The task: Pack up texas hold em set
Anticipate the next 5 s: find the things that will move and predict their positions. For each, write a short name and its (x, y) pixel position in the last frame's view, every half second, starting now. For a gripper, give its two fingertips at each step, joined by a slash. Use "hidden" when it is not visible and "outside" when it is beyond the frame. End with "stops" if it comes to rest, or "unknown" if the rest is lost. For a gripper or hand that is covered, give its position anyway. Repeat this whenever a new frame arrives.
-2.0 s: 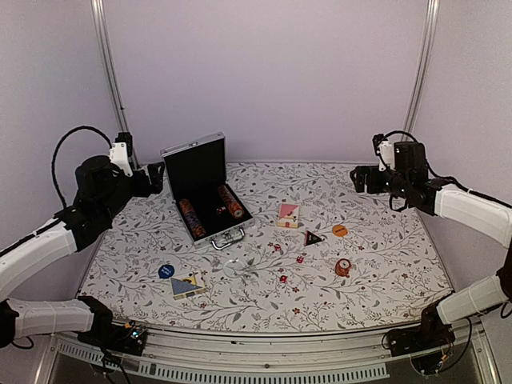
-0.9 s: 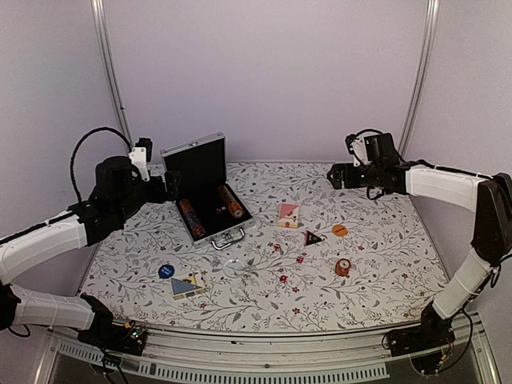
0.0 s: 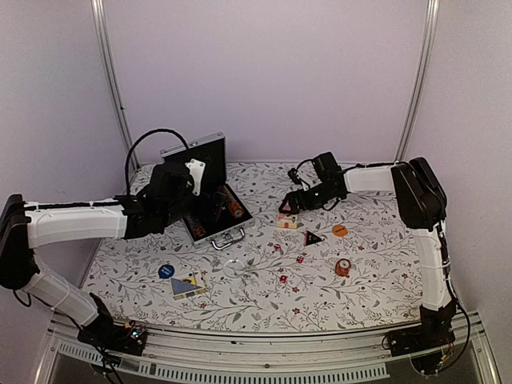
red card deck: (287, 216) (279, 224) (282, 225) (282, 225) (283, 225) (280, 224) (242, 193) (210, 197) (209, 198) stops
robot's left gripper: (194, 186)/(224, 197) (220, 195)/(247, 208) (258, 209)/(276, 229) (273, 209)/(284, 230) (274, 219)/(282, 237) (273, 222)/(280, 235) (227, 189)/(237, 204) (198, 196)/(208, 210) (199, 192)/(208, 205) (200, 194)/(208, 207) (201, 197)/(209, 209)
robot's right gripper: (280, 212)/(298, 208) (281, 229)/(297, 227) (295, 210)/(314, 208) (302, 212)/(320, 211) (302, 212)/(320, 212) (305, 208)/(323, 209) (306, 204)/(324, 204) (304, 205)/(320, 205) (304, 208)/(320, 209) stops

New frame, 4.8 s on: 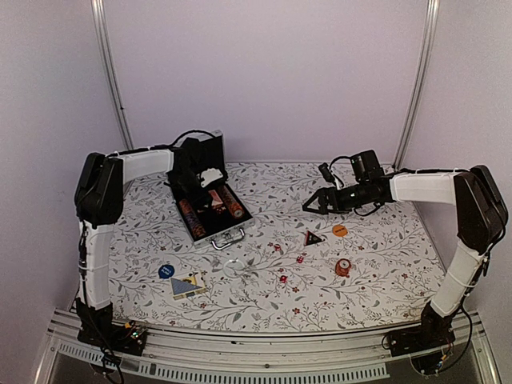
blue card deck: (188, 286) (188, 286) (188, 286) (188, 286) (188, 286) (188, 286) (188, 286) (188, 289) (190, 296) (191, 304) (202, 277)
robot's left gripper: (200, 195)/(208, 208) (201, 197)/(209, 209) (200, 196)/(209, 210) (198, 192)/(209, 207) (196, 182)/(212, 200) (192, 225)/(212, 242) (185, 263)/(211, 276) (187, 271)/(214, 281) (187, 288)/(215, 297) (186, 295)/(210, 307) (203, 270)/(222, 281)
robot's right gripper: (304, 208)/(320, 209) (304, 209)/(320, 210) (304, 209)/(320, 210) (304, 209)/(320, 210) (304, 209)/(319, 210) (304, 212)/(320, 213) (305, 214)/(320, 215) (306, 213)/(321, 214) (306, 215)/(321, 216) stops

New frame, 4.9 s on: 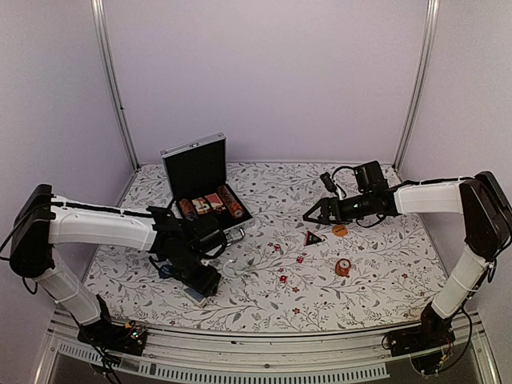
blue card deck: (198, 292) (210, 235) (217, 189) (215, 206) (215, 213) (215, 216) stops
robot's left gripper: (195, 282)/(214, 293) (213, 211)/(229, 225) (211, 184)/(222, 199) (212, 201)/(221, 213) (213, 212)/(221, 223) (212, 213)/(220, 224) (212, 215)/(220, 225) (211, 215)/(221, 225) (211, 215)/(221, 226) (211, 216)/(222, 226) (208, 209)/(219, 220)

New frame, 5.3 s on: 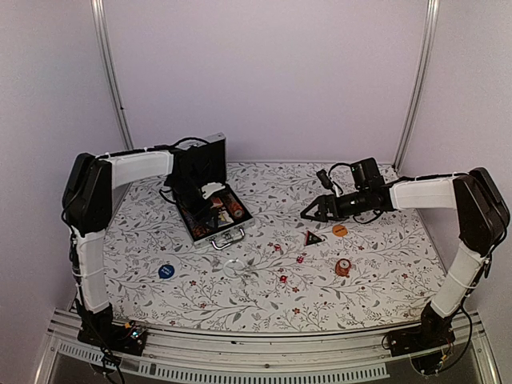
robot's left gripper: (204, 220)/(216, 230) (205, 223)/(217, 232) (206, 224)/(218, 233) (209, 195)/(227, 211) (214, 190)/(237, 203) (239, 194)/(259, 205) (267, 219)/(281, 231) (271, 238)/(282, 251) (273, 240)/(280, 250) (273, 246)/(279, 254) (275, 248)/(278, 252)
robot's right gripper: (302, 215)/(316, 215) (302, 216)/(316, 216) (302, 216)/(316, 216) (307, 213)/(324, 212) (315, 215)/(334, 213) (321, 215)/(342, 213) (323, 218)/(344, 216) (321, 218)/(343, 216) (320, 221)/(341, 219) stops

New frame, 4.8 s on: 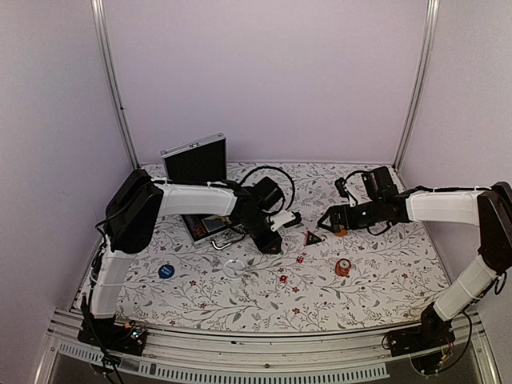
robot's left gripper: (275, 247)/(278, 253) (271, 246)/(273, 249) (225, 218)/(227, 221) (202, 214)/(204, 217) (198, 209)/(200, 212) (201, 212)/(202, 214) (200, 214)/(201, 216) (199, 214)/(202, 217) (198, 212)/(203, 218) (214, 203)/(222, 214) (271, 256)/(280, 273)

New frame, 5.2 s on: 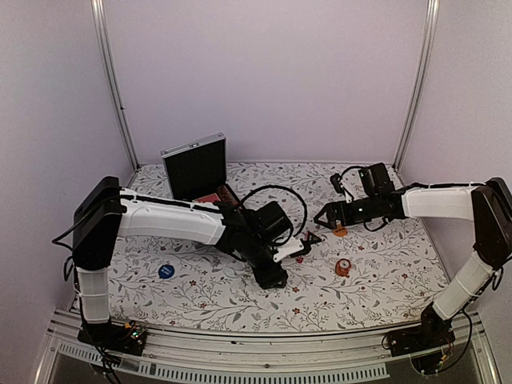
robot's left gripper: (276, 268)/(283, 286) (281, 275)/(284, 291) (283, 273)/(284, 286) (284, 276)/(284, 284) (280, 272)/(280, 276) (246, 224)/(248, 228) (208, 210)/(210, 213) (205, 208)/(207, 210) (205, 212)/(207, 214) stops

